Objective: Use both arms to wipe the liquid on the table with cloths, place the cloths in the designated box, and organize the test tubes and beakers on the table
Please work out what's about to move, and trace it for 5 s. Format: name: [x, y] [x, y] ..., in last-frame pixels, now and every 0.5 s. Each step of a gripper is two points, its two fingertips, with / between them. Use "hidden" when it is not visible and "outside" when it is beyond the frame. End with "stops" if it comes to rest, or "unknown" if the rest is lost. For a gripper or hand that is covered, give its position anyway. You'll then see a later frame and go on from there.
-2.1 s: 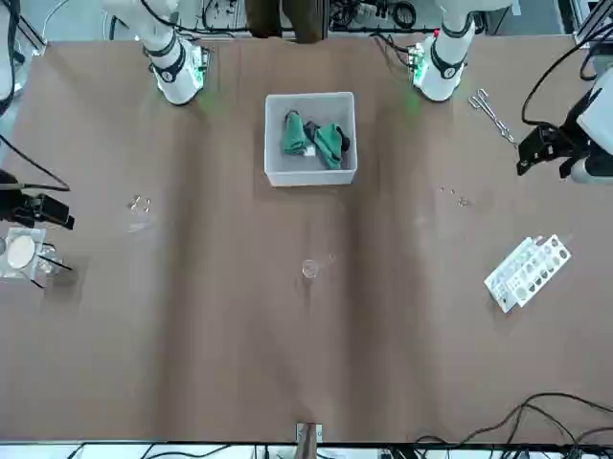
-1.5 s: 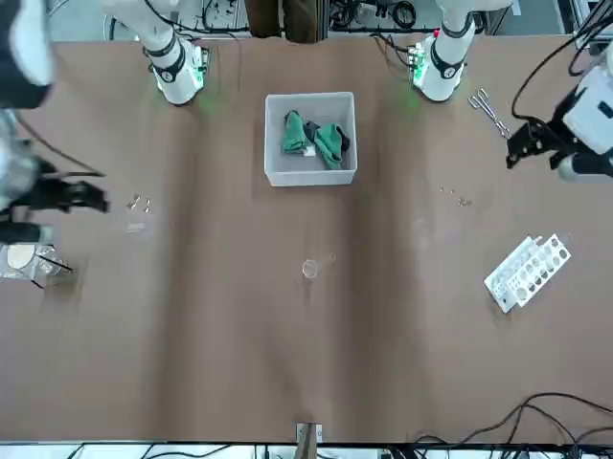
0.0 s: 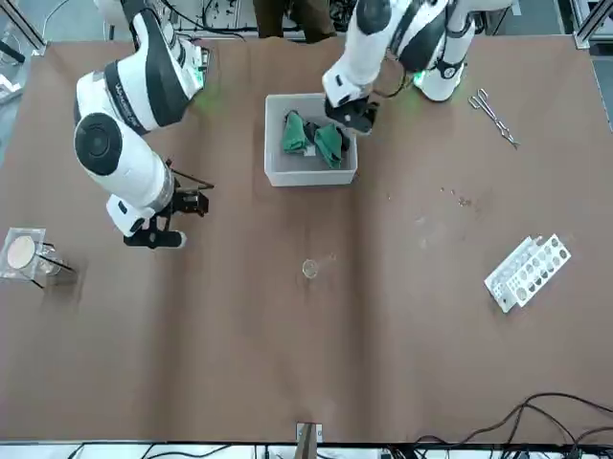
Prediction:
green and grey cloth: [330, 144] [330, 144] [330, 144] [330, 144] [331, 147] [339, 159] hidden hidden [415, 219] [434, 208] [473, 199]
left gripper: [165, 231]/[165, 210] [168, 240]/[168, 219] [169, 242]/[169, 221] [170, 242]/[170, 221] [170, 242]/[170, 221] [170, 242]/[170, 221] [178, 230]/[178, 209] [222, 194]/[222, 174] [274, 164]/[273, 144] [297, 153]/[295, 133] [301, 148]/[299, 130]
right gripper: [355, 133]/[362, 118] [330, 153]/[338, 136] [328, 159]/[336, 142] [329, 158]/[337, 142] [329, 155]/[334, 147] [334, 157]/[338, 151] [382, 189]/[383, 183] [410, 227]/[410, 220] [413, 228]/[413, 221] [431, 211]/[431, 204] [467, 203]/[467, 197]

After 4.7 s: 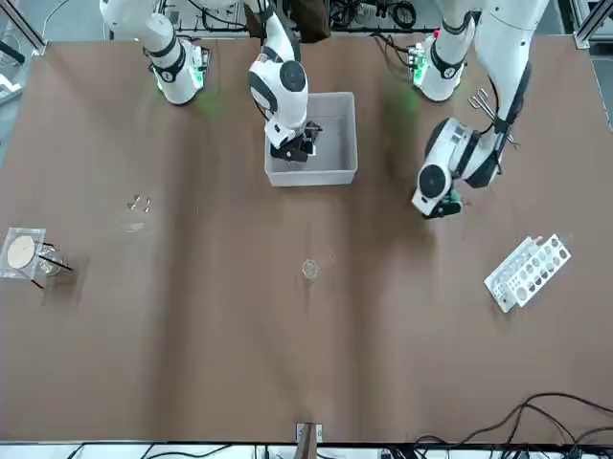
green and grey cloth: [447, 200] [490, 198] [479, 210] [446, 229] [421, 243] [453, 237] [488, 205] [472, 185] [429, 208] [388, 202] [348, 150]
green and grey cloth: [298, 133] [298, 133] [297, 137] [298, 141] [296, 146] [257, 170] [189, 206] [158, 215] [150, 210] [141, 206] [132, 201]
left gripper: [301, 151]/[299, 131] [301, 146]/[300, 129] [300, 142]/[300, 131] [301, 140]/[301, 134] [300, 144]/[300, 138] [260, 170]/[259, 164] [187, 211]/[184, 205] [152, 221]/[149, 214] [144, 216]/[141, 209] [135, 211]/[132, 205] [125, 207]/[123, 200]
right gripper: [443, 204]/[443, 197] [484, 203]/[484, 196] [475, 214]/[475, 208] [443, 230]/[443, 224] [419, 243]/[419, 236] [451, 237]/[451, 231] [490, 211]/[490, 204] [477, 193]/[477, 186] [433, 208]/[433, 201] [389, 196]/[389, 189] [346, 143]/[347, 137]

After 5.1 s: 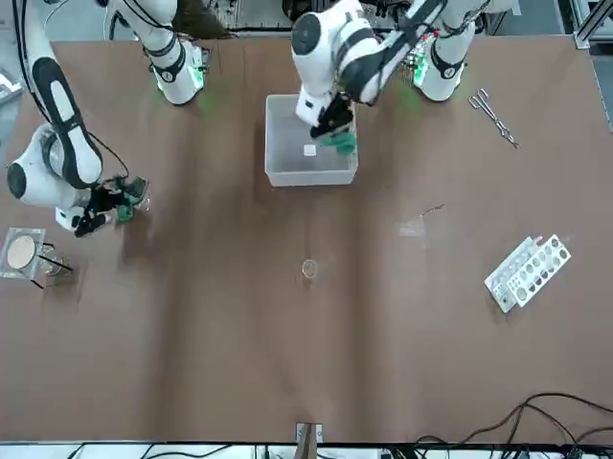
green and grey cloth: [340, 140] [333, 145] [328, 155] stops
green and grey cloth: [130, 200] [176, 209] [163, 206] [145, 202] [180, 209] [219, 189] [260, 159] [296, 150] [303, 155] stops
left gripper: [124, 206]/[121, 199] [170, 216]/[168, 209] [155, 211]/[152, 205] [138, 209]/[136, 202] [173, 215]/[170, 209] [212, 193]/[209, 186] [257, 162]/[254, 155] [296, 154]/[293, 142] [302, 159]/[297, 140] [267, 203]/[262, 179] [223, 255]/[219, 227]
right gripper: [337, 133]/[338, 126] [331, 141]/[332, 134] [335, 160]/[334, 141] [370, 201]/[364, 183] [365, 237]/[354, 221] [347, 258]/[334, 243] [339, 263]/[327, 250] [336, 262]/[327, 252] stops

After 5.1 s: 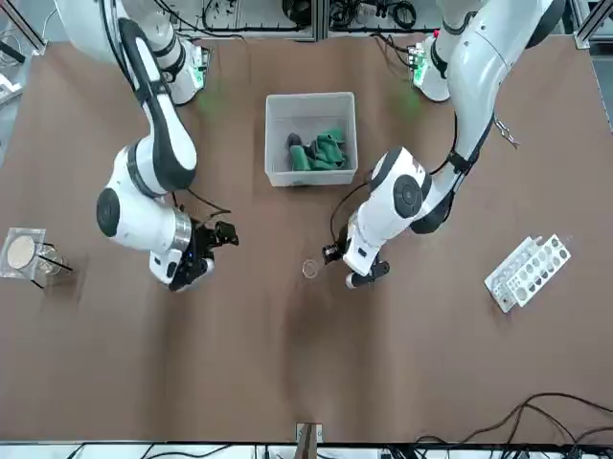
clear glass test tube: [321, 264] [321, 264] [321, 264] [319, 251] [379, 243] [462, 242] [545, 240] [569, 239] [562, 242] stops
left gripper: [215, 266]/[211, 237] [228, 284]/[230, 251] [245, 293]/[257, 255] [252, 296]/[256, 255] [264, 288]/[264, 250] [283, 287]/[284, 250] [302, 287]/[303, 251] [312, 285]/[314, 249] [320, 278]/[321, 252] [317, 274]/[318, 259] [311, 286]/[313, 271]
right gripper: [333, 259]/[329, 254] [331, 259]/[327, 254] [331, 259]/[327, 254] [331, 243]/[327, 238] [391, 233]/[386, 229] [476, 232]/[471, 228] [561, 232]/[557, 227] [585, 231]/[581, 227] [578, 238]/[573, 233] [574, 242]/[570, 237] [569, 245]/[565, 240]

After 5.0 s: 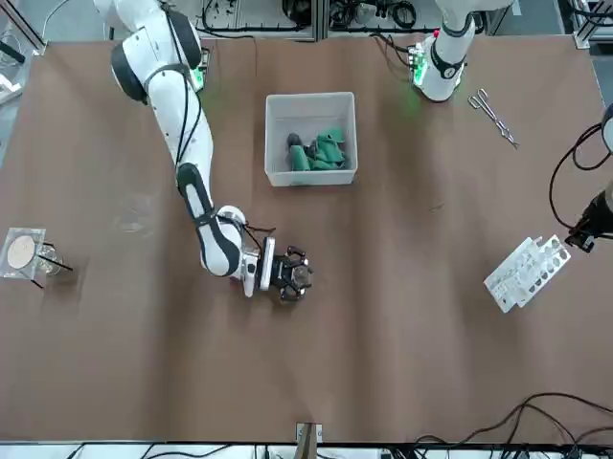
small clear glass beaker: [302, 276] [287, 289] [252, 307] [205, 320] [154, 312] [109, 295] [68, 269] [28, 240] [12, 243] [8, 251] [11, 255]
left gripper: [311, 286]/[313, 271] [296, 298]/[298, 283] [263, 316]/[265, 300] [216, 330]/[218, 314] [168, 322]/[168, 304] [124, 305]/[124, 288] [84, 279]/[84, 261] [43, 251]/[46, 233] [21, 253]/[28, 235] [11, 267]/[22, 245] [13, 272]/[26, 249]
right gripper: [569, 245]/[565, 240] [567, 253]/[563, 248] [565, 263]/[560, 257] [545, 253]/[540, 247] [567, 226]/[561, 213] [574, 207]/[568, 189] [571, 197]/[567, 177] stops

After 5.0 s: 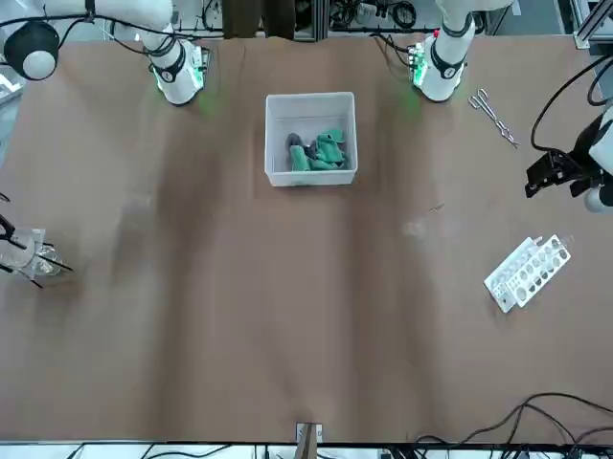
left gripper: [13, 272]/[26, 249] [7, 266]/[21, 242] [2, 259]/[18, 234] outside [0, 268]/[11, 226] [79, 304]/[96, 257] [105, 300]/[129, 262] [68, 272]/[79, 240] [40, 236]/[41, 212] [38, 214]/[38, 193] [38, 214]/[38, 193]

